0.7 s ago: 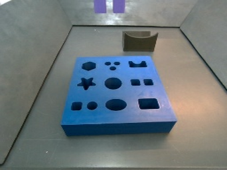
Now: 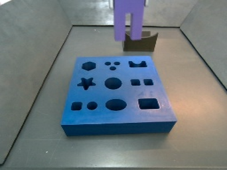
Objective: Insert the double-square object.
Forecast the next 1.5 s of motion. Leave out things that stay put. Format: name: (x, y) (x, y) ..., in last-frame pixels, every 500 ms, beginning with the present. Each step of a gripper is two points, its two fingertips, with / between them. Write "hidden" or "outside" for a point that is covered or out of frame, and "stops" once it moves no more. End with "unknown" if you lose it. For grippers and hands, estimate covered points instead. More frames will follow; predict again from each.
purple double-square object: (129, 14) (137, 35) (142, 55) (142, 61)
robot gripper: (111, 9)/(146, 7) (121, 37)/(153, 34) (128, 58)/(158, 55) (128, 63)/(157, 60)

